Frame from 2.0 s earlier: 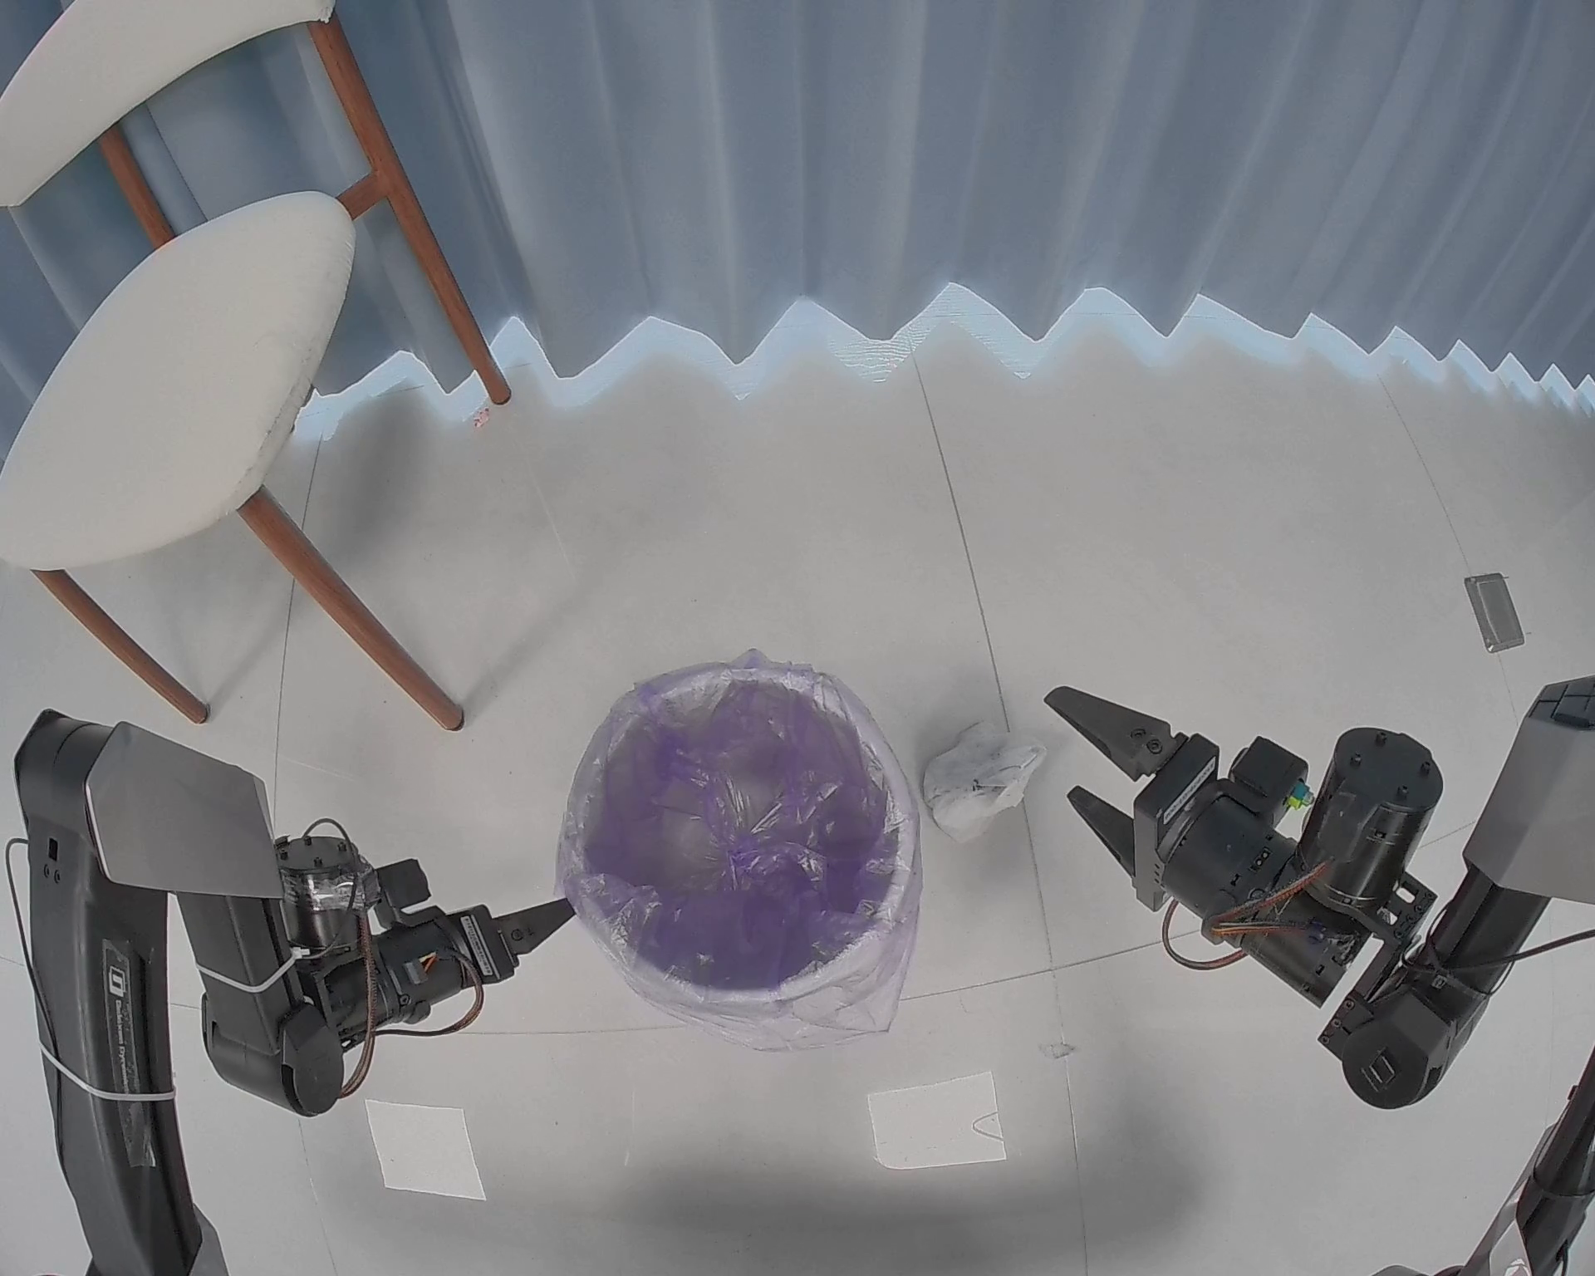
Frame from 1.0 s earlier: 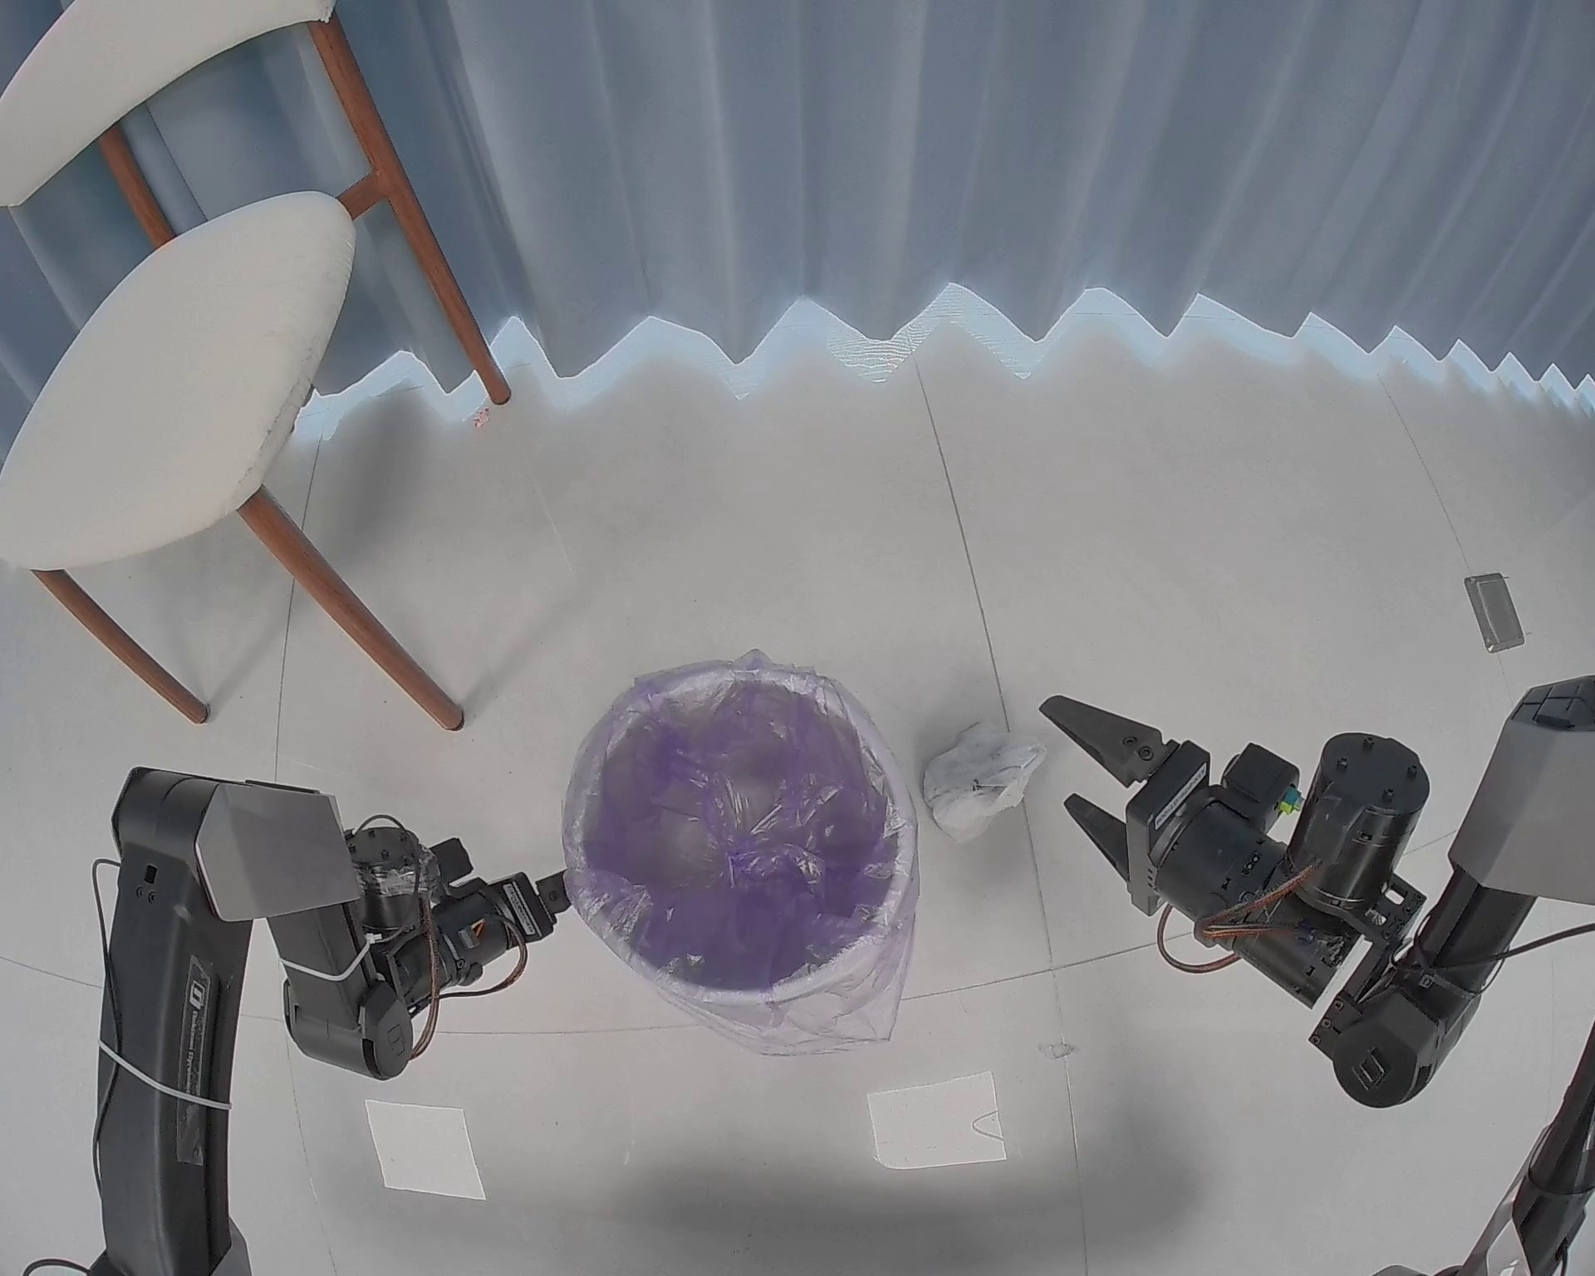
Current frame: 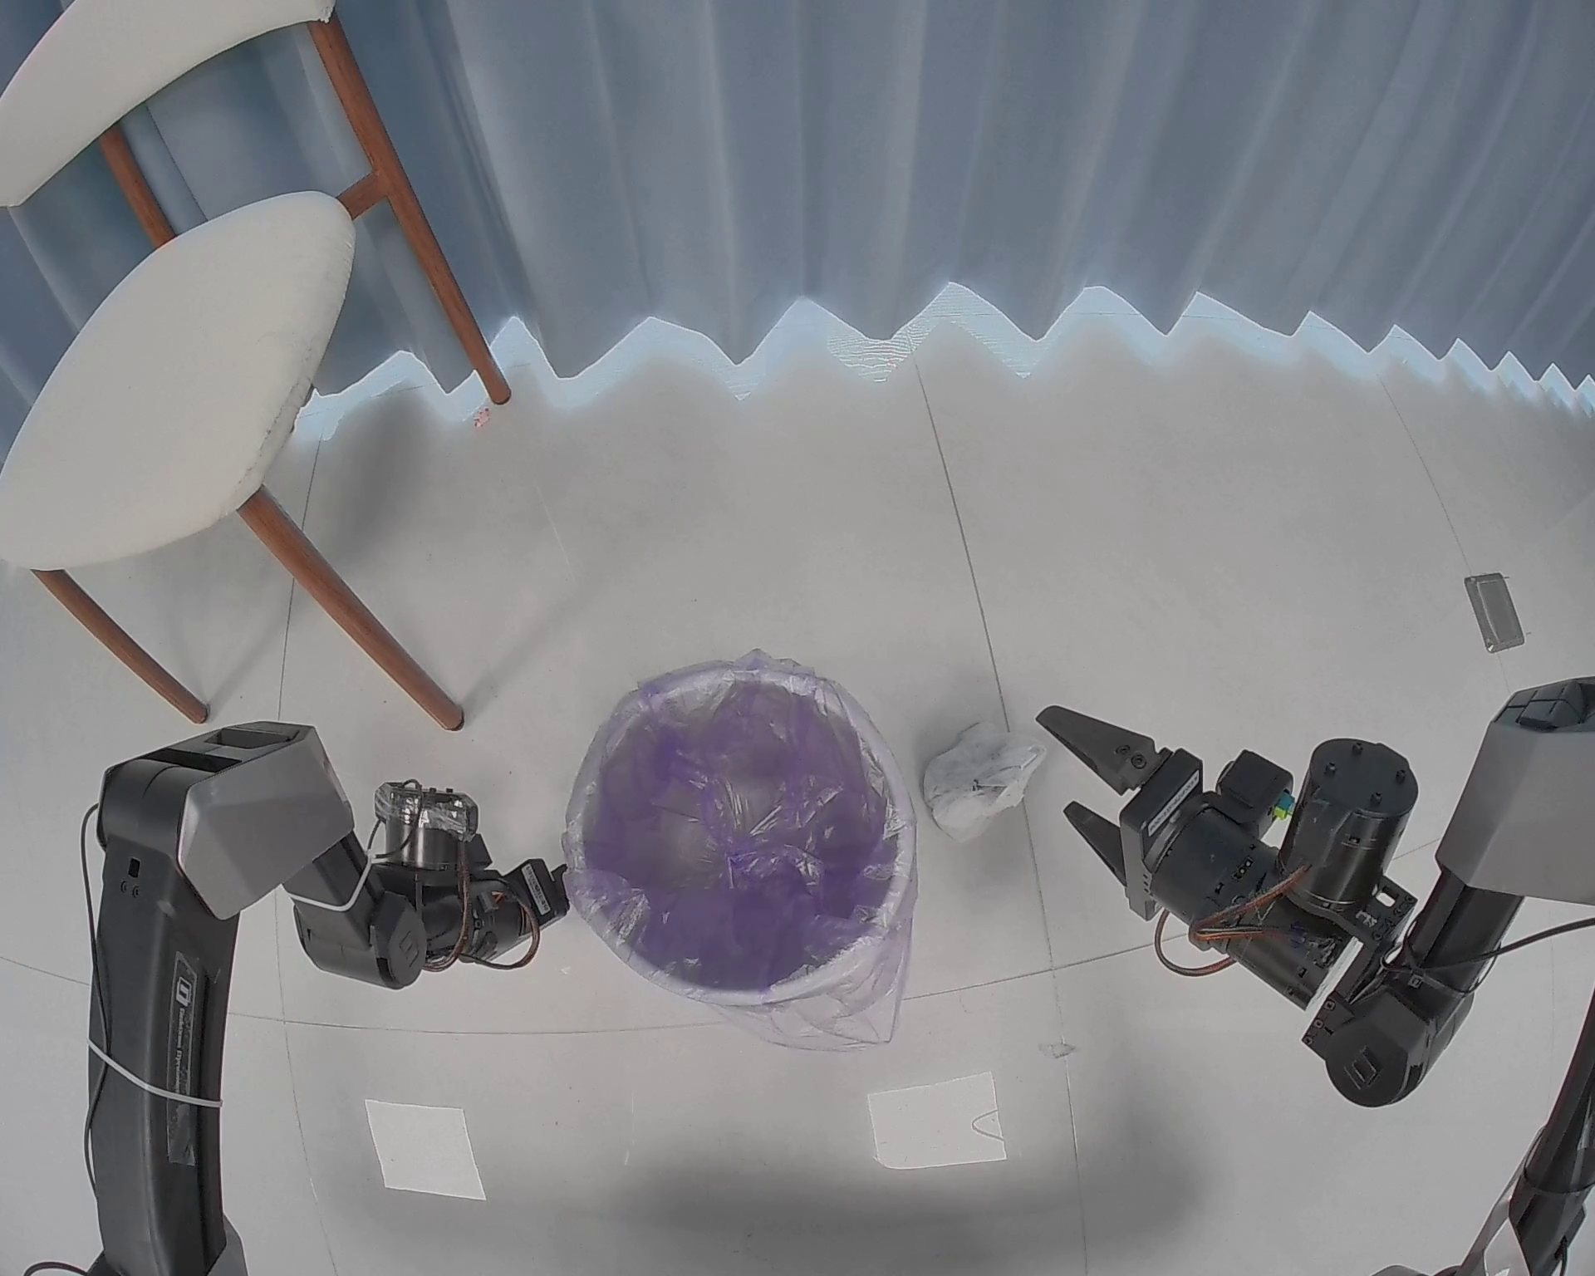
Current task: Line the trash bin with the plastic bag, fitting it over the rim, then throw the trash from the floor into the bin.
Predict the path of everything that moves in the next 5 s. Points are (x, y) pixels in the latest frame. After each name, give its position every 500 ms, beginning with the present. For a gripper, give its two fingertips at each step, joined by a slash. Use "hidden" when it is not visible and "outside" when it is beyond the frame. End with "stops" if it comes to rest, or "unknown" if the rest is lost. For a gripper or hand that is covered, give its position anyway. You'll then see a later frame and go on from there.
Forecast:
robot's left gripper: (535, 927)/(603, 884) (535, 928)/(606, 882) (530, 941)/(604, 894) (484, 898)/(559, 847) (425, 816)/(500, 776) (526, 773)/(578, 720) (537, 818)/(581, 765) (558, 841)/(592, 790) (578, 823)/(580, 820) (600, 828)/(602, 825) (608, 837)/(610, 835)
robot's right gripper: (1048, 725)/(1073, 817) (1047, 728)/(1073, 819) (1045, 731)/(1071, 822) (1043, 731)/(1070, 822) (1043, 731)/(1069, 821) (1043, 733)/(1071, 823) (1032, 750)/(1062, 837) (1030, 756)/(1061, 843) stops

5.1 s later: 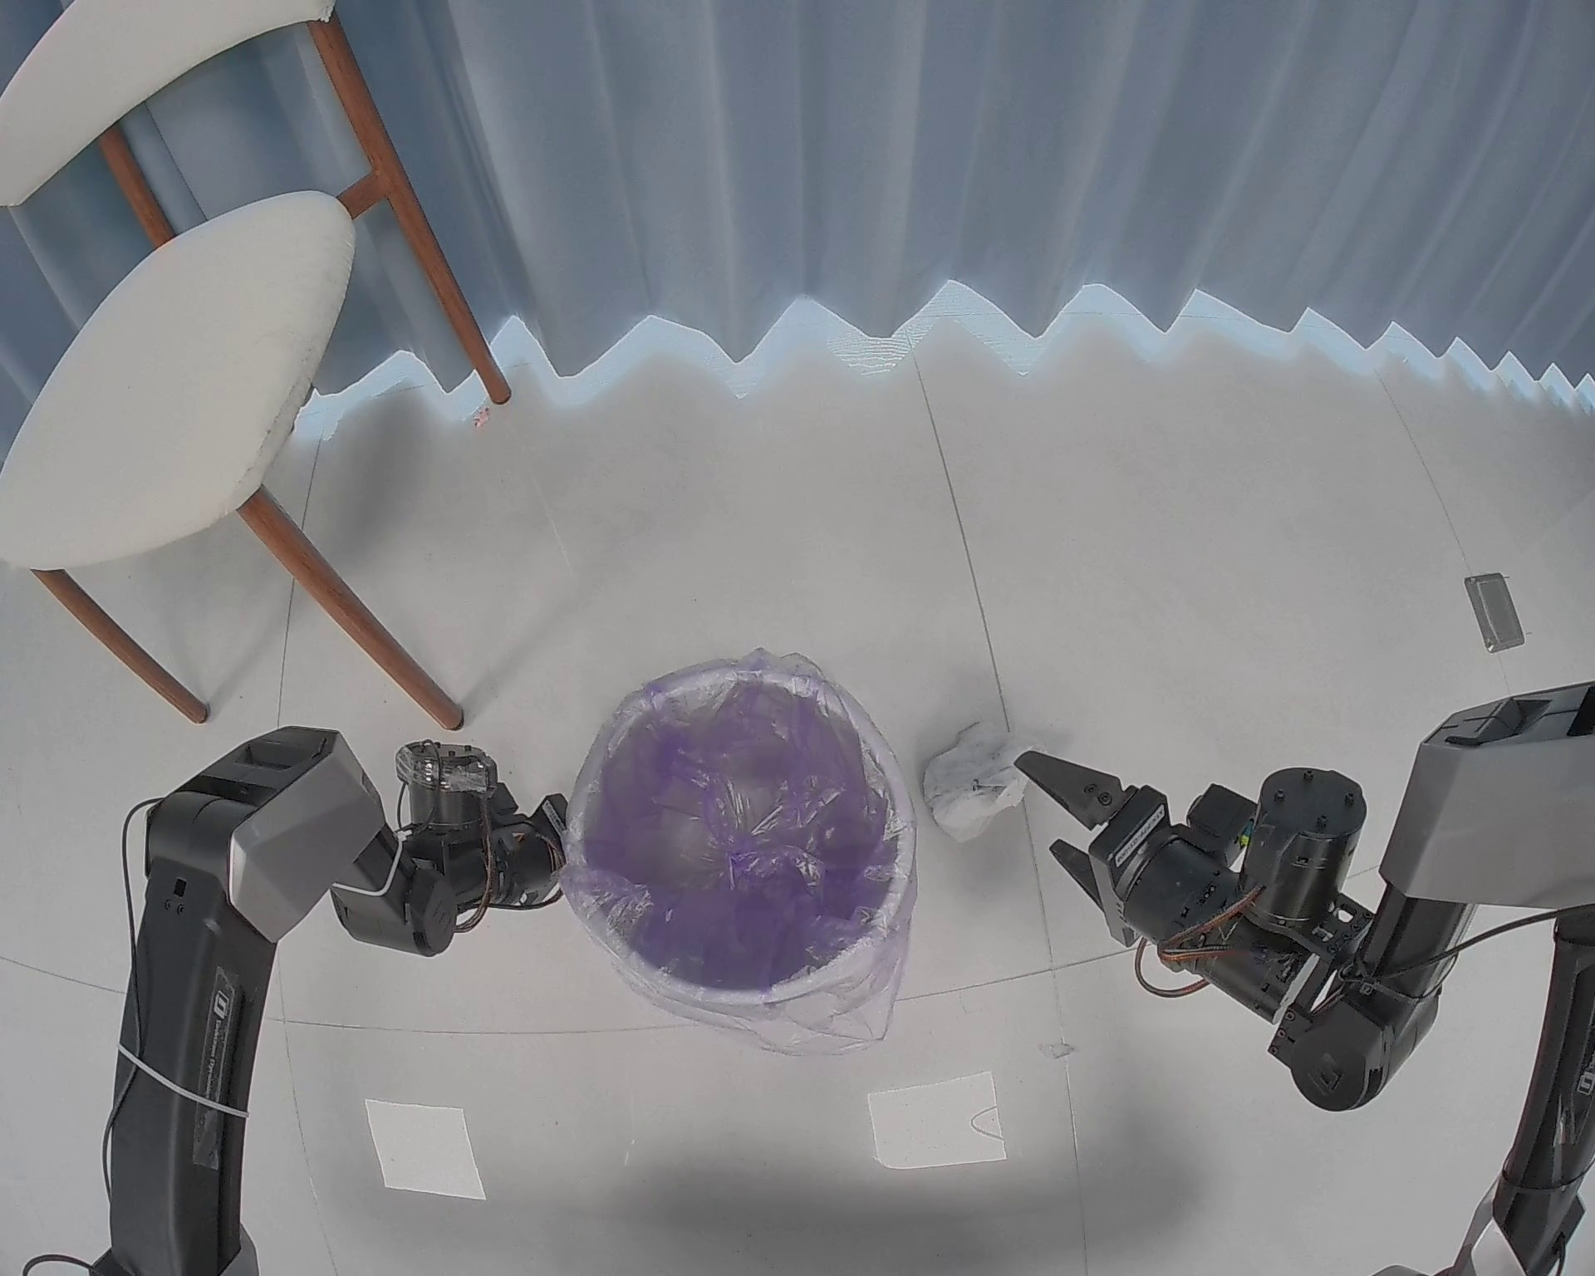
round trash bin: (740, 835) (740, 835) (740, 835) (740, 835) (740, 835) (740, 835) (740, 835) (740, 835) (737, 833) (730, 830) (641, 817)
purple plastic bag: (740, 847) (740, 847) (740, 847) (740, 847) (740, 847) (740, 847) (740, 847) (740, 847) (737, 849) (730, 852) (650, 817)
robot's left gripper: (606, 837)/(609, 834) (559, 731)/(561, 728) (589, 676)/(592, 674) (589, 599)/(593, 598) (642, 773)/(646, 771) (565, 813)/(684, 782) (591, 912)/(713, 878) (609, 948)/(723, 909) (626, 909)/(646, 902) (581, 807)/(596, 807) (541, 707)/(552, 716)
robot's right gripper: (1025, 769)/(1058, 854) (1044, 794)/(1084, 871) (1036, 800)/(1079, 875) (1045, 761)/(1086, 840) (1068, 738)/(1117, 806) (1073, 733)/(1125, 796) (1075, 732)/(1127, 796) (1081, 720)/(1131, 785) (1098, 693)/(1145, 762) (1113, 682)/(1158, 752) (1122, 674)/(1166, 745)

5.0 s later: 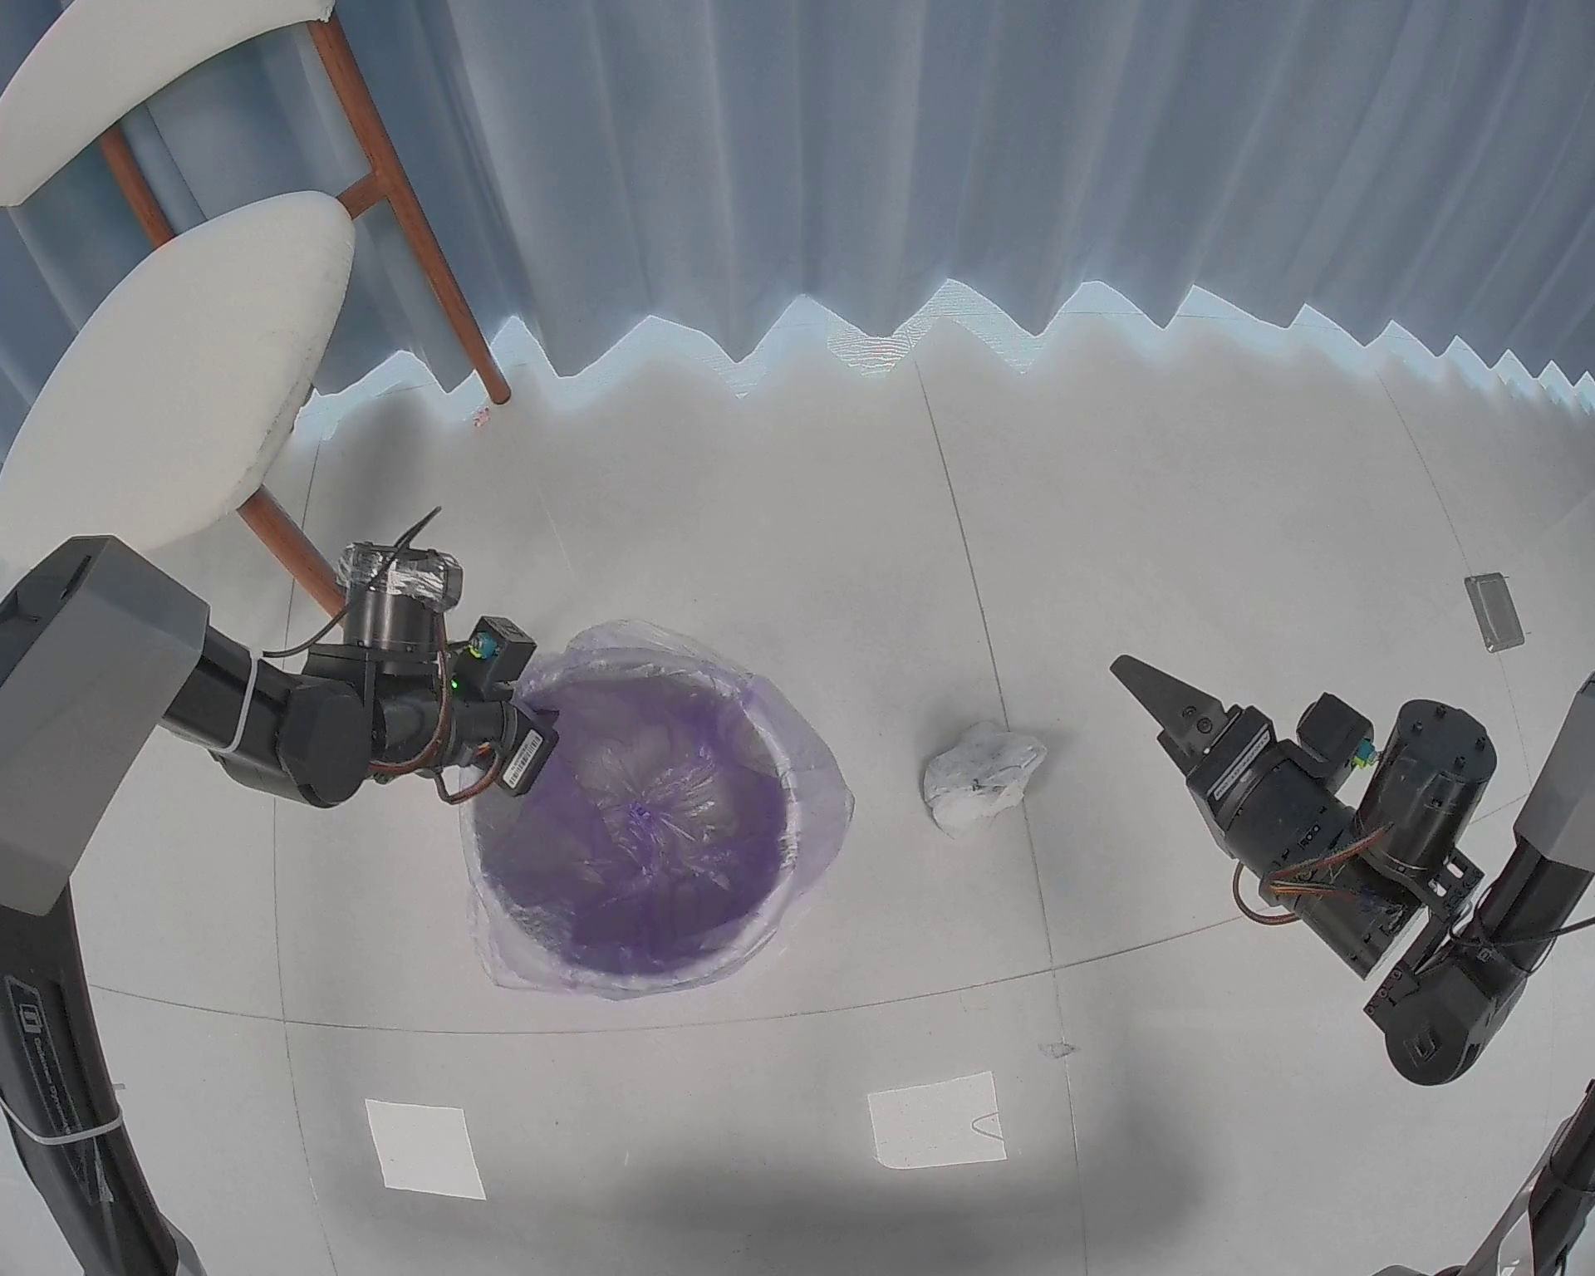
round trash bin: (641, 817) (643, 793) (647, 771) (652, 750) (653, 734) (643, 743) (581, 685) (566, 683) stops
purple plastic bag: (650, 817) (658, 788) (662, 773) (665, 759) (667, 749) (663, 755) (603, 708) (588, 705) stops
crumpled white paper: (982, 778) (982, 778) (982, 778) (982, 778) (982, 778) (982, 778) (940, 740) stops
robot's left gripper: (541, 707)/(552, 716) (582, 643)/(605, 683) (559, 536)/(641, 622) (497, 594)/(598, 663) (482, 680)/(570, 647) (565, 830)/(630, 767) (565, 808)/(625, 737) (530, 742)/(590, 665) (471, 927)/(585, 939) (441, 892)/(550, 924) (474, 839)/(554, 866)
robot's right gripper: (1122, 674)/(1166, 745) (1129, 670)/(1172, 742) (1128, 672)/(1172, 743) (1124, 680)/(1168, 751) (1101, 722)/(1149, 790) (1071, 786)/(1121, 848) (1063, 803)/(1113, 867) stops

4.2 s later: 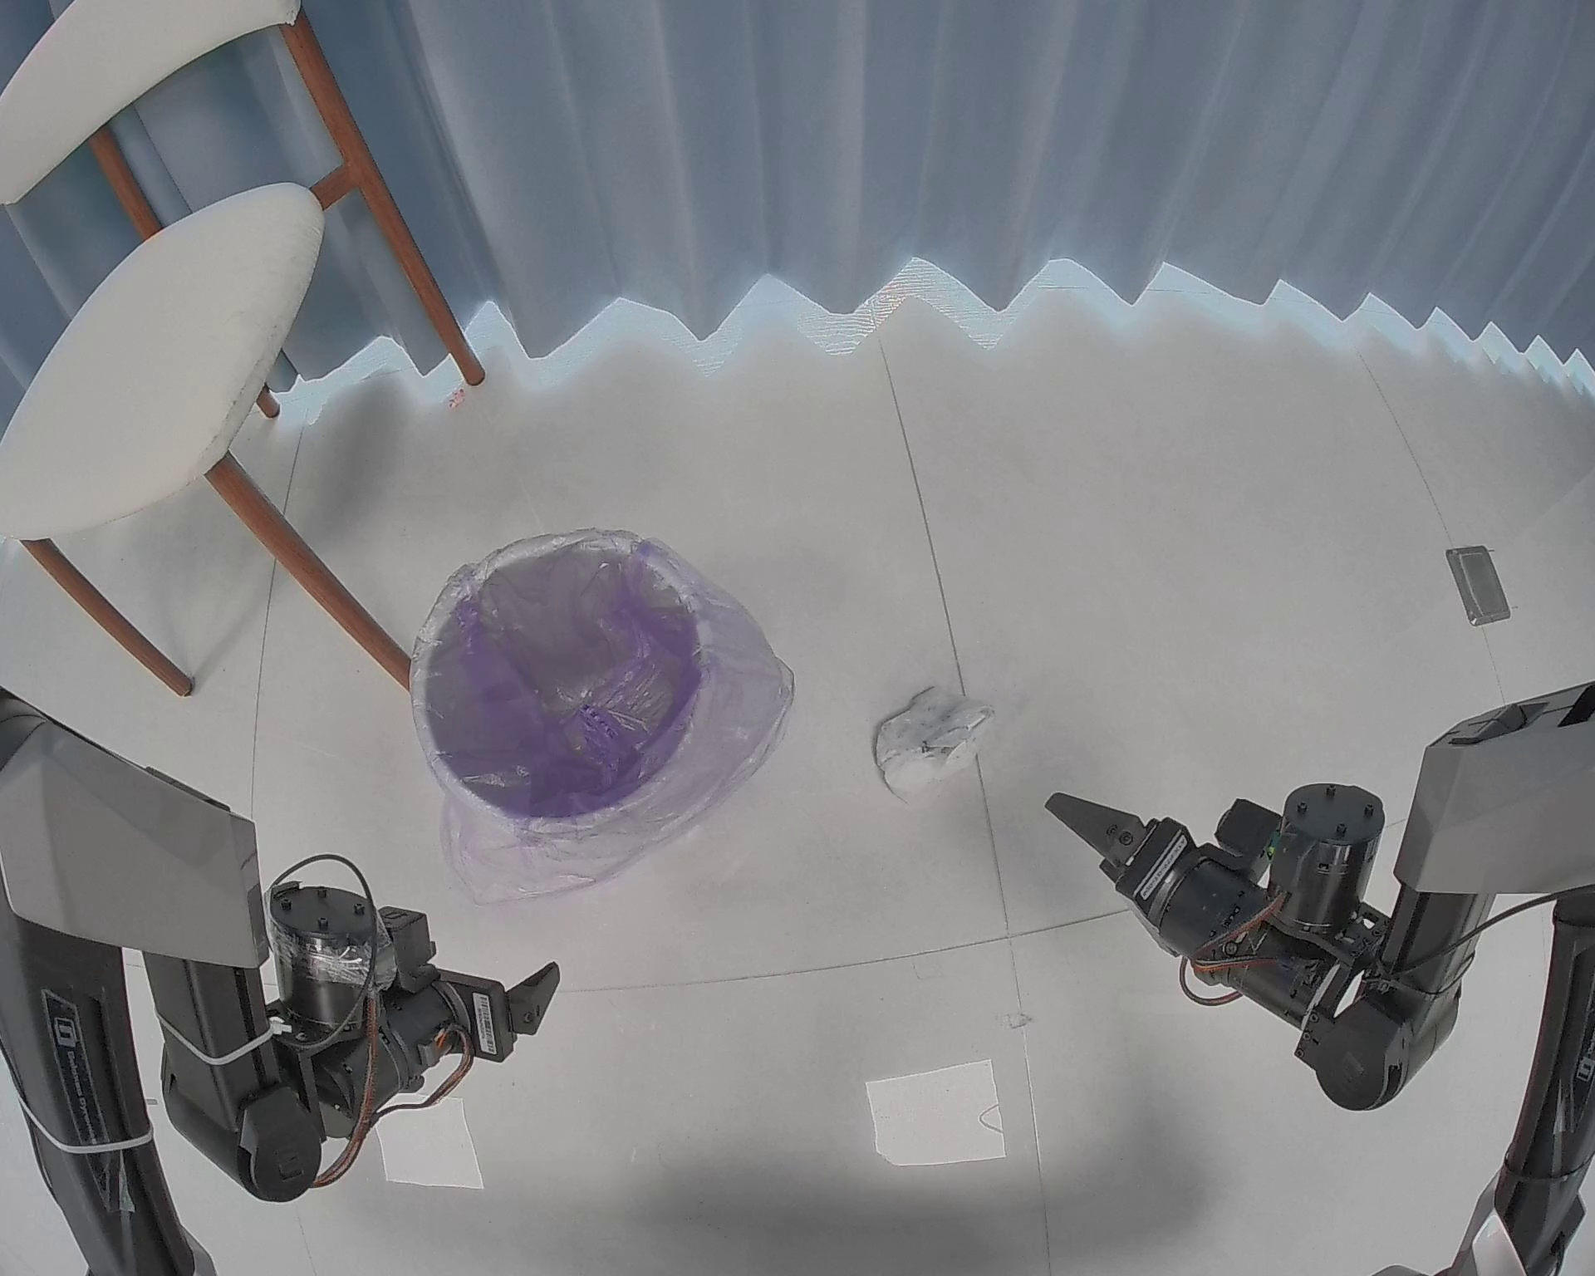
round trash bin: (566, 683) (566, 683) (566, 683) (566, 683) (566, 683) (566, 683) (566, 683) (566, 683) (566, 699) (569, 751) (539, 782)
purple plastic bag: (588, 705) (588, 705) (588, 705) (588, 705) (588, 705) (588, 705) (590, 707) (591, 708) (591, 723) (592, 770) (564, 798)
crumpled white paper: (930, 740) (930, 740) (930, 740) (930, 740) (930, 740) (930, 740) (930, 740) (930, 740) (930, 754) (934, 796) (910, 821)
robot's left gripper: (436, 950)/(550, 972) (459, 855)/(564, 891) (507, 860)/(519, 864) (514, 867)/(520, 869) (510, 865)/(534, 873) (437, 906)/(541, 941) (429, 751)/(539, 745) (462, 600)/(528, 592) (419, 449)/(493, 424) (349, 382)/(406, 343) (306, 352)/(352, 305)
robot's right gripper: (1057, 812)/(1108, 873) (1056, 812)/(1108, 873) (1055, 812)/(1107, 873) (1055, 814)/(1107, 876) (1054, 814)/(1106, 875) (1054, 818)/(1106, 879) (1036, 820)/(1093, 881) (995, 811)/(1056, 870) (1007, 835)/(1072, 885) (995, 791)/(1071, 838) (944, 776)/(1039, 786)

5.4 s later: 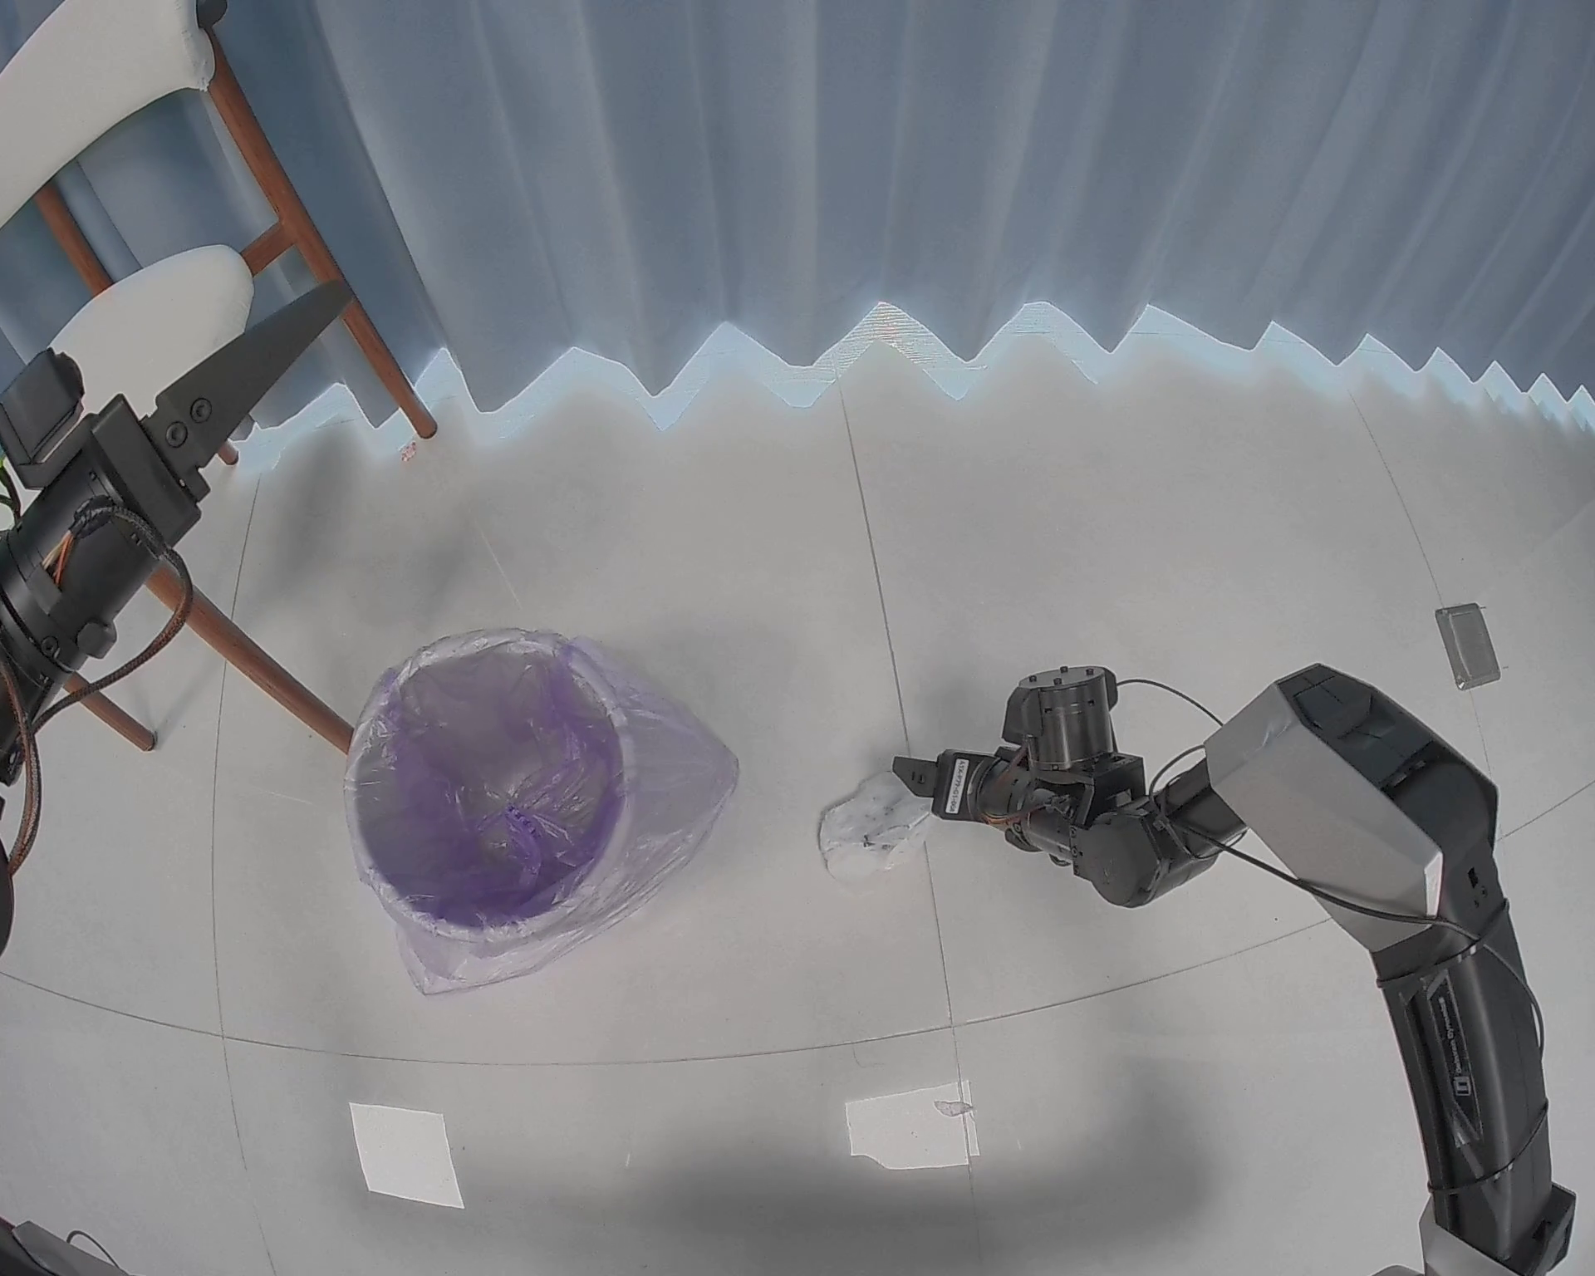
round trash bin: (496, 788) (496, 770) (496, 756) (496, 761) (495, 768) (510, 780) (601, 788) (718, 789) (794, 796) (840, 800) (840, 800)
purple plastic bag: (526, 802) (526, 786) (526, 774) (526, 779) (525, 785) (538, 796) (619, 803) (727, 807) (799, 815) (842, 820) (842, 820)
crumpled white paper: (875, 825) (878, 814) (882, 806) (892, 787) (906, 713) (940, 781) (967, 721) (910, 673) (877, 724) (849, 776) (827, 827)
robot's left gripper: (289, 346)/(334, 297) (270, 343)/(310, 283) (237, 337)/(273, 265) (239, 341)/(275, 271) (239, 345)/(275, 275) (262, 390)/(304, 336) (339, 487)/(393, 473) (427, 570)/(492, 597) (431, 543)/(496, 572) (430, 543)/(495, 572) (419, 534)/(484, 561)
robot's right gripper: (905, 769)/(998, 778) (864, 790)/(953, 807) (867, 826)/(951, 846) (904, 790)/(936, 799) (902, 696)/(933, 707) (939, 771)/(974, 772) (979, 719)/(1009, 713) (894, 665)/(925, 660) (861, 736)/(892, 729) (856, 764)/(886, 756) (832, 772)/(950, 743)

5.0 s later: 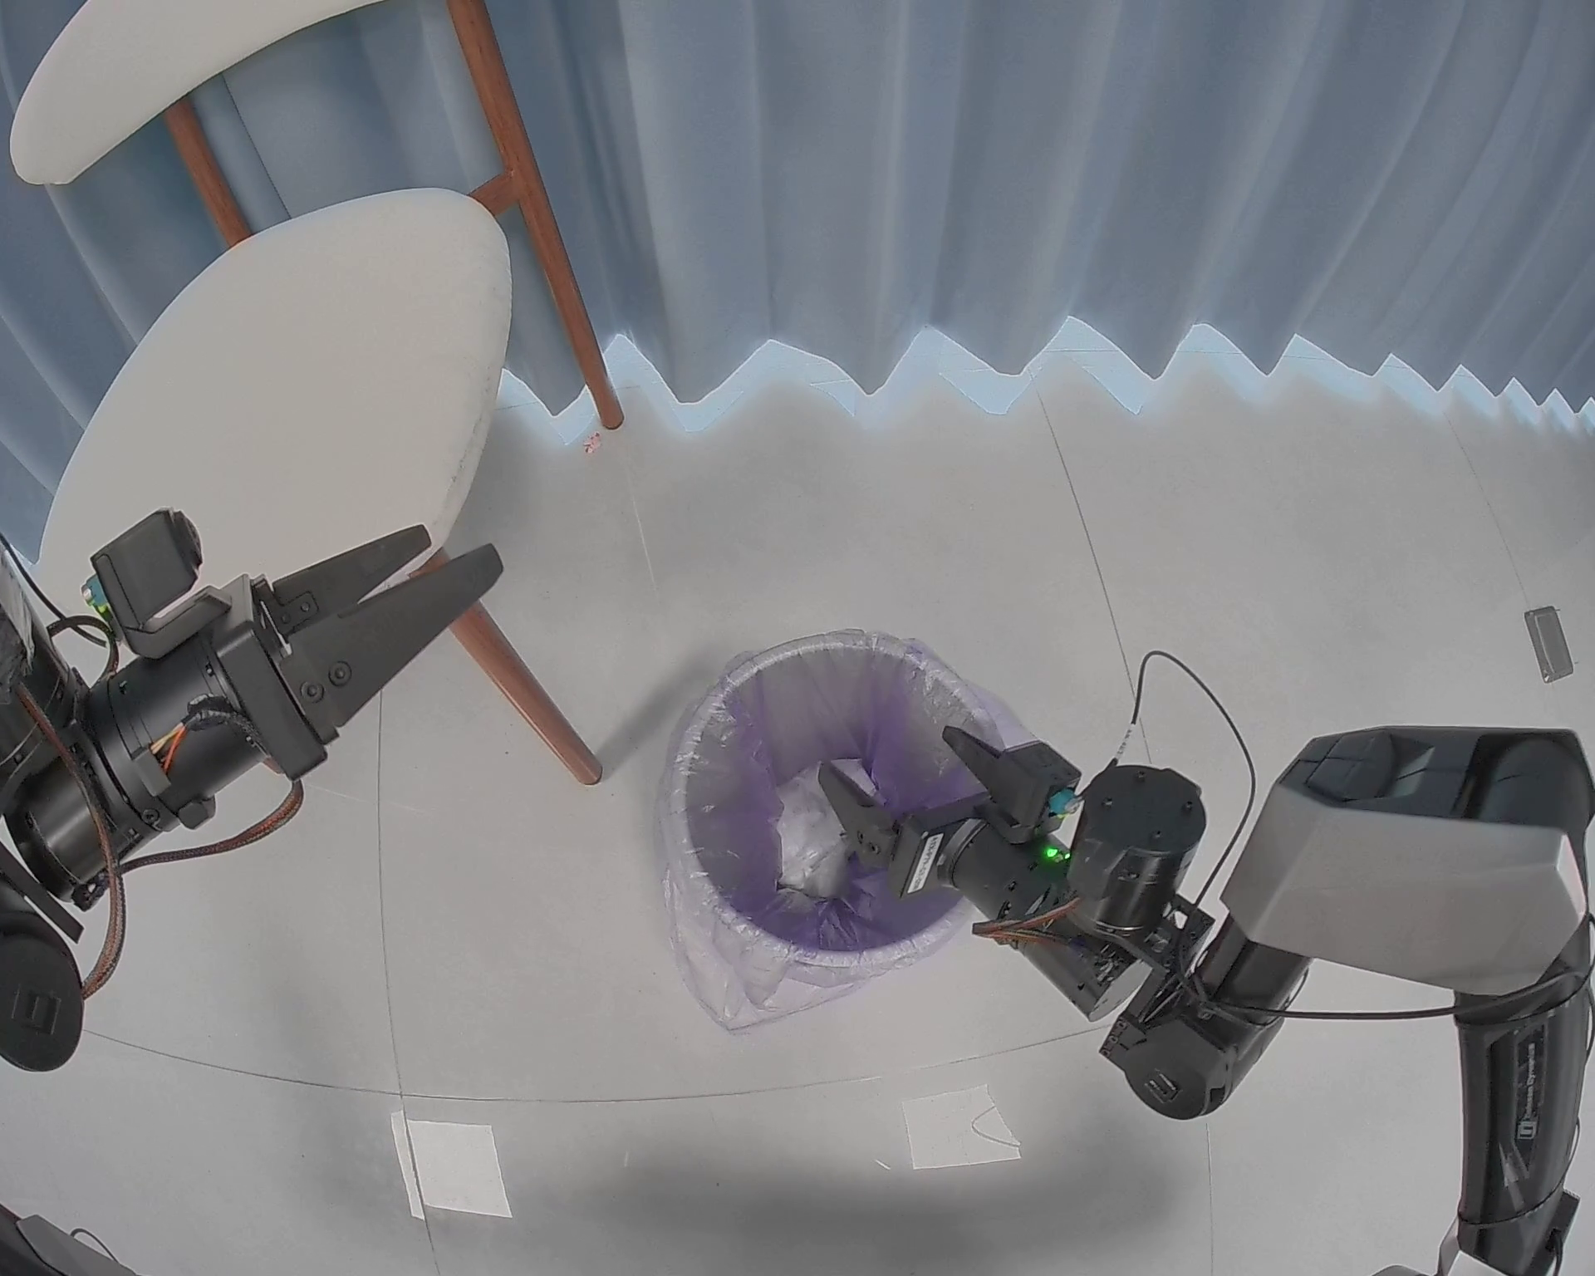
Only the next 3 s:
robot's left gripper: (419, 534)/(484, 561) (251, 538)/(313, 567) (130, 809)/(204, 891) (121, 1023)/(241, 1119) (67, 1057)/(188, 1111) (115, 1072)/(231, 1162) (78, 1064)/(199, 1131)
robot's right gripper: (832, 772)/(950, 743) (1108, 658)/(1220, 646) (1366, 827)/(1458, 805) (1456, 1006)/(1536, 956) (1480, 1070)/(1563, 1011) (1498, 1068)/(1583, 1012) (1498, 1073)/(1584, 1011)

